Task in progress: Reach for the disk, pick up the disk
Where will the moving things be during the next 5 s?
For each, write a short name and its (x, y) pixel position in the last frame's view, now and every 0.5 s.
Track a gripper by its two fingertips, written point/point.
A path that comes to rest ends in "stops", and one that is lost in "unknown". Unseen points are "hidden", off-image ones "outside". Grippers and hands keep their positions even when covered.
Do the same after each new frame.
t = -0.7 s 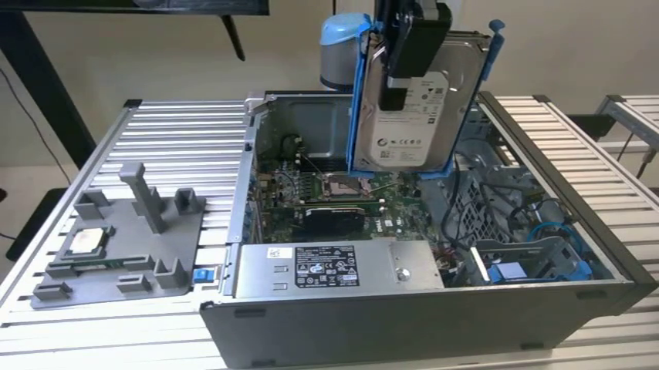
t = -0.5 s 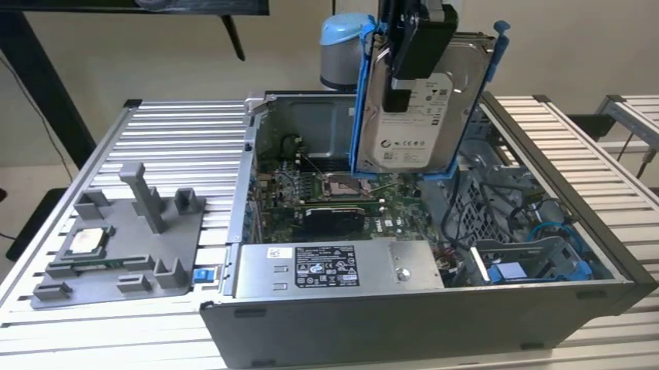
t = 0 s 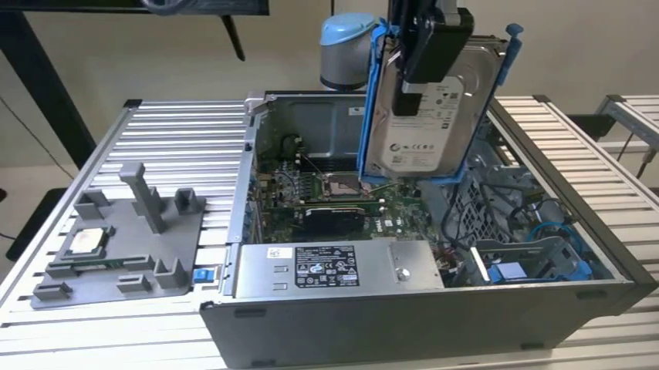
hard drive in blue caddy: (431, 108) (442, 111) (452, 115) (464, 118) (476, 121) (489, 124) (503, 127) (517, 130) (532, 134) (547, 137) (563, 141)
gripper: (399, 107)/(399, 107) (409, 111)/(409, 111) (419, 114)/(419, 114) (430, 117)/(430, 117) (441, 120)/(441, 120) (453, 123)/(453, 123) (466, 126)/(466, 126) (480, 129)/(480, 129) (496, 132)/(496, 132) (512, 134)/(512, 134) (529, 138)/(529, 138)

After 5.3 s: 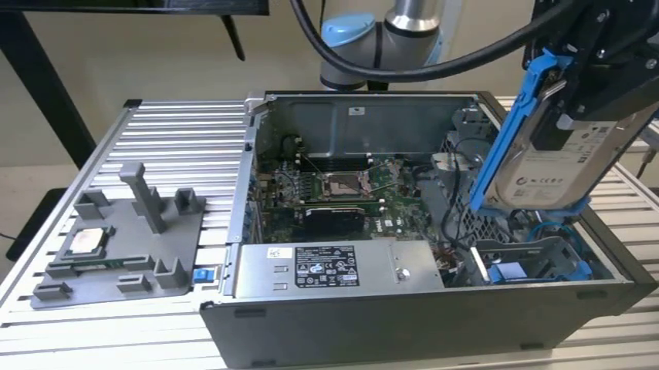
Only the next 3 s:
hard drive in blue caddy: (573, 143) (588, 147) (604, 151) (620, 155) (618, 155) (615, 155) (613, 155)
gripper: (539, 140)/(539, 140) (558, 144)/(558, 144) (576, 149)/(576, 149) (588, 156)/(588, 156) (587, 156)/(587, 156) (582, 157)/(582, 157) (582, 157)/(582, 157)

